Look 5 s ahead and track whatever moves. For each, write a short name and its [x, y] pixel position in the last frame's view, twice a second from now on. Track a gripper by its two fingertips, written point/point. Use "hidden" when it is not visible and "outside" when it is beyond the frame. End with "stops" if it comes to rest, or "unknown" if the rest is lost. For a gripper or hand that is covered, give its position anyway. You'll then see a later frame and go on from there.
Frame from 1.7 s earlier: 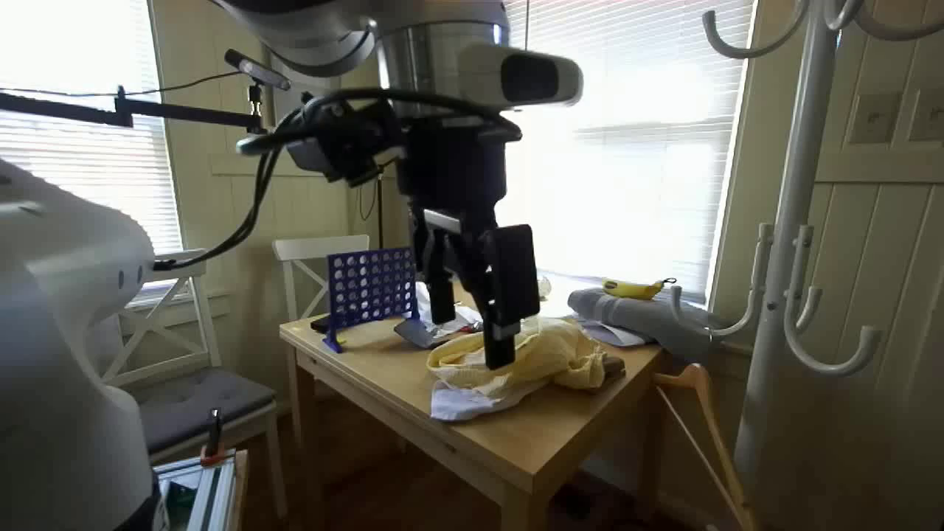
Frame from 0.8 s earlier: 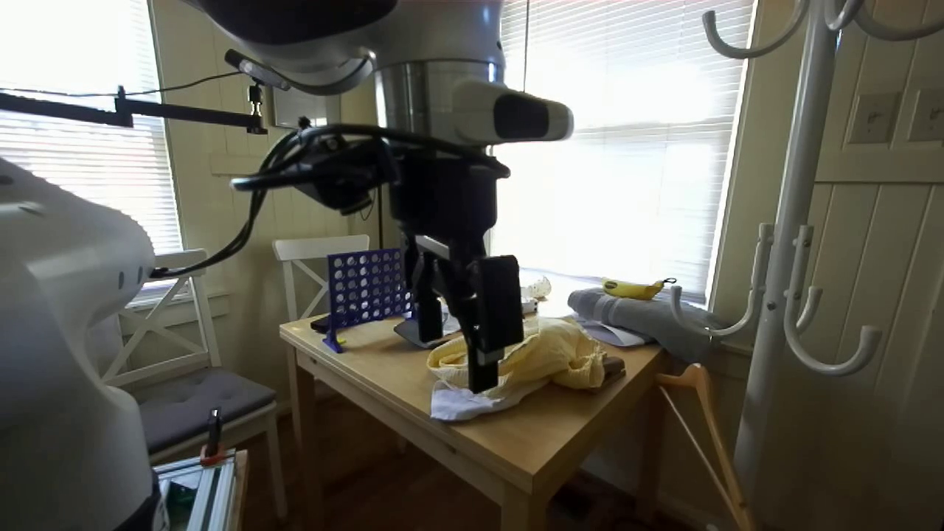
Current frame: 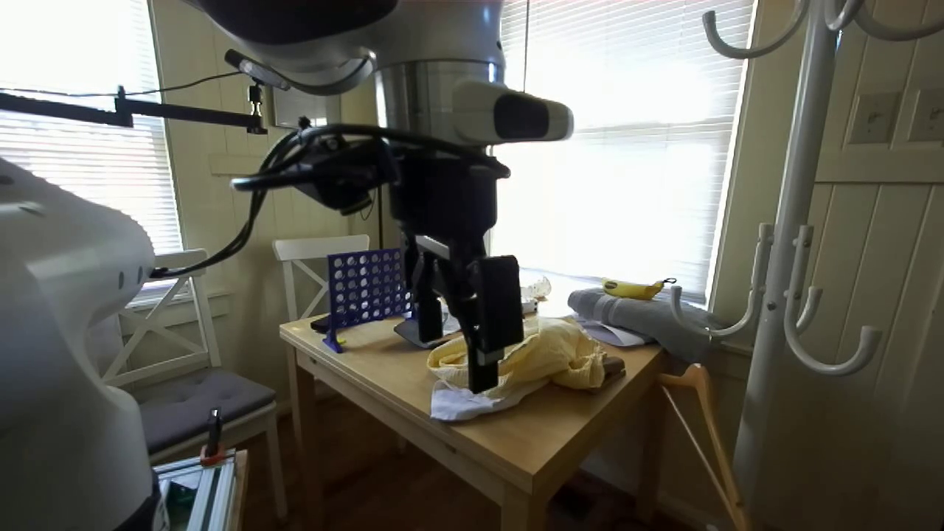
gripper: [483, 387]/[435, 343] [491, 377]/[441, 335] [534, 233]/[471, 234] [530, 160]/[474, 177] [544, 148]/[494, 165] [548, 145]/[499, 162] [539, 144]/[491, 161] [512, 161]/[473, 172] [531, 207]/[494, 215] [521, 242]/[484, 248] [521, 241]/[485, 246]

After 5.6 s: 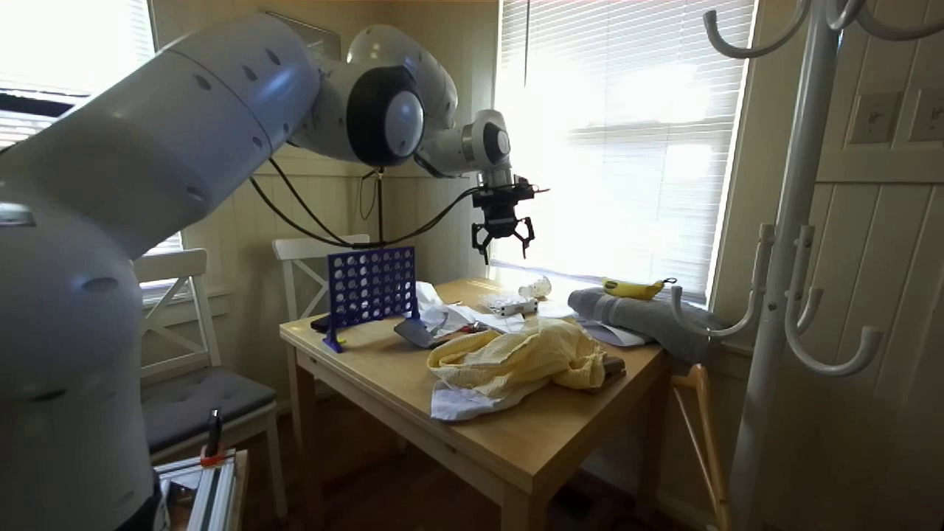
gripper: [525, 258]/[490, 263] [526, 280]/[492, 284] [535, 304]/[500, 309] [535, 310]/[499, 314] [527, 317]/[495, 320] [527, 320]/[497, 322] [526, 321]/[496, 326] [519, 327]/[489, 332] stops

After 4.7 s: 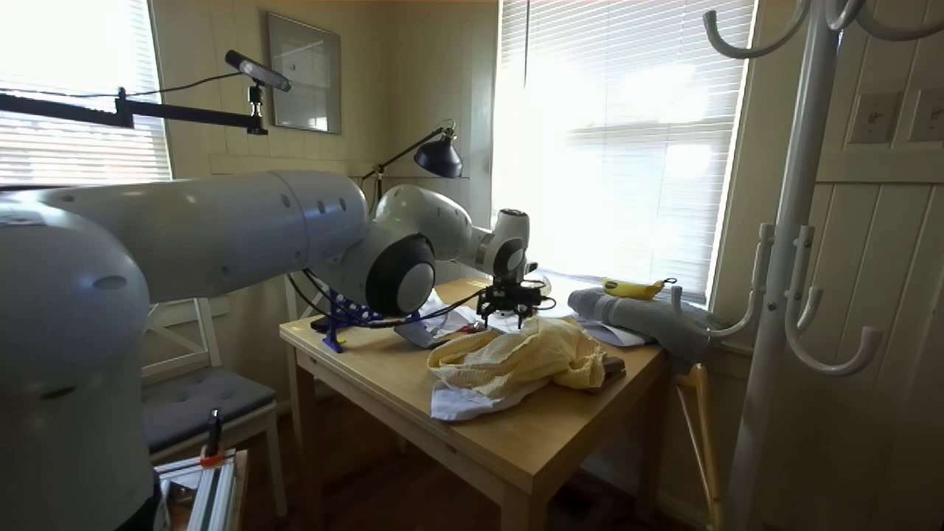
gripper: [519, 327]/[488, 326] [519, 334]/[488, 330] [518, 337]/[488, 334] [515, 336]/[484, 334] [515, 337]/[484, 336] [517, 328]/[488, 328] [525, 335]/[495, 330] [513, 358]/[484, 346] [499, 356]/[469, 345] [492, 328]/[461, 328] [493, 330]/[463, 335]

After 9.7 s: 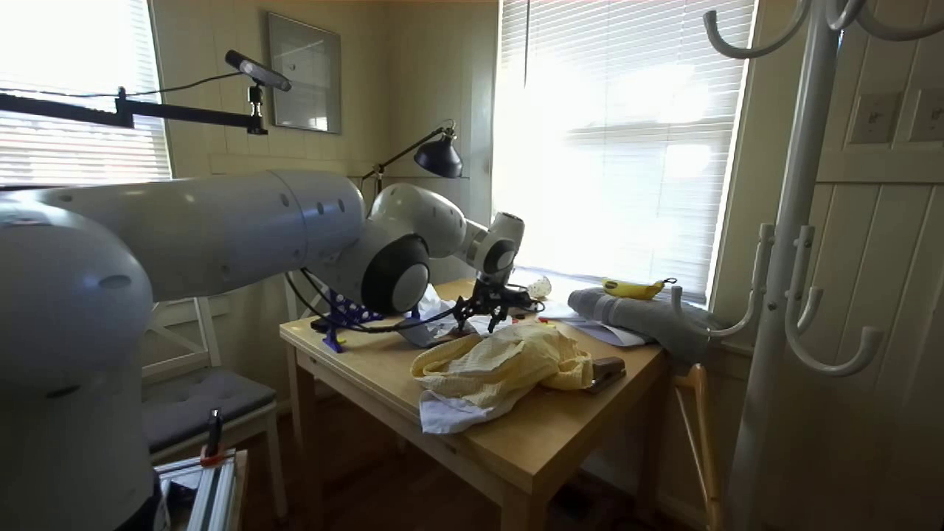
wire clothes hanger: [499, 335] [499, 335] [499, 335] [499, 335] [497, 335] [492, 337] [483, 331] [484, 311] [493, 288] [505, 267] [510, 252]
yellow and white shirt: [500, 373] [500, 373] [500, 373] [500, 373] [499, 374] [491, 378] [475, 385] stops
gripper: [490, 331]/[462, 331] [485, 337]/[457, 335] [492, 333]/[463, 331] [492, 337]/[463, 333] [485, 343]/[461, 337] [476, 345]/[468, 343] [470, 338]/[467, 338] [476, 298]/[474, 298] [491, 259]/[488, 259] [501, 229]/[499, 229] [498, 195]/[496, 196]

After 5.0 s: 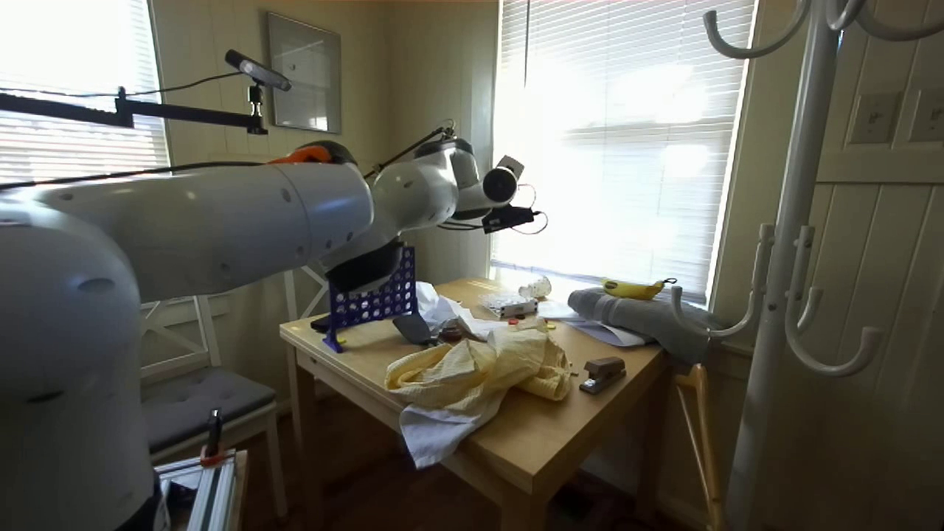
wire clothes hanger: [510, 252] [507, 253] [504, 256] [509, 264] [543, 250] [581, 230] [581, 204] [556, 160] [553, 134] [563, 82] [591, 96]
gripper: [498, 195]/[496, 196] [499, 192]/[498, 193] [479, 220]/[478, 221] [492, 231]/[491, 231] [534, 222]/[533, 223] [562, 203]/[561, 204] [557, 177]/[557, 179] [530, 136]/[530, 138] [523, 135]/[523, 138] [536, 86]/[536, 89] [565, 98]/[564, 101]

